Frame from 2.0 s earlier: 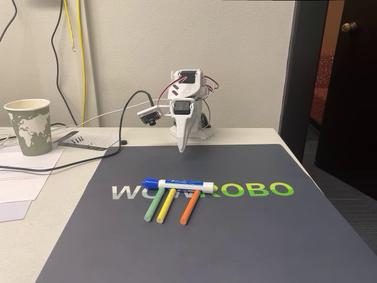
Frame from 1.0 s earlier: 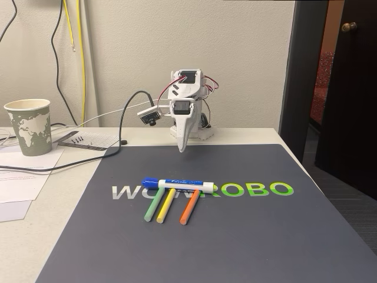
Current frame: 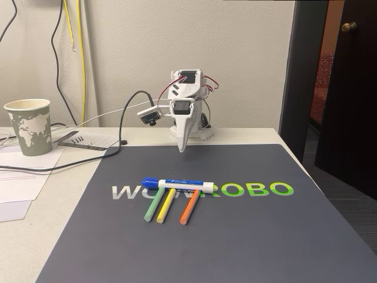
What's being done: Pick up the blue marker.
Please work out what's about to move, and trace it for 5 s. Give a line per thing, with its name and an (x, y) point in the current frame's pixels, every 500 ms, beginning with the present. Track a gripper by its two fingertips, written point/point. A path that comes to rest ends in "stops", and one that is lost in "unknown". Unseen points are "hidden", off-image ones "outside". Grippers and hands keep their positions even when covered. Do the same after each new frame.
gripper: (182, 152)/(182, 152) (182, 152)/(182, 152) (176, 131)/(176, 131) (176, 127)/(176, 126) (178, 103)/(178, 103) (181, 136)/(181, 136) (177, 160)/(177, 160) (176, 172)/(178, 176) (174, 172)/(175, 180) (174, 180)/(176, 189) (173, 186)/(175, 192)

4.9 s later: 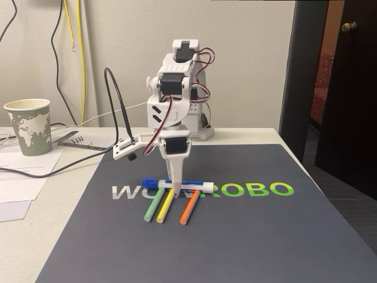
blue and white marker: (179, 186) (177, 185) (177, 186) (177, 186) (177, 186) (176, 185) (176, 185) (180, 160) (187, 127) (192, 102) (193, 95)
gripper: (173, 186)/(175, 193) (173, 186)/(174, 189) (172, 184)/(173, 185) (175, 187)/(176, 190) (175, 189)/(178, 195) (175, 188)/(177, 191) (175, 188)/(177, 191) (179, 162)/(181, 165) (187, 132)/(188, 133) (192, 105)/(193, 105) (192, 99)/(193, 99)

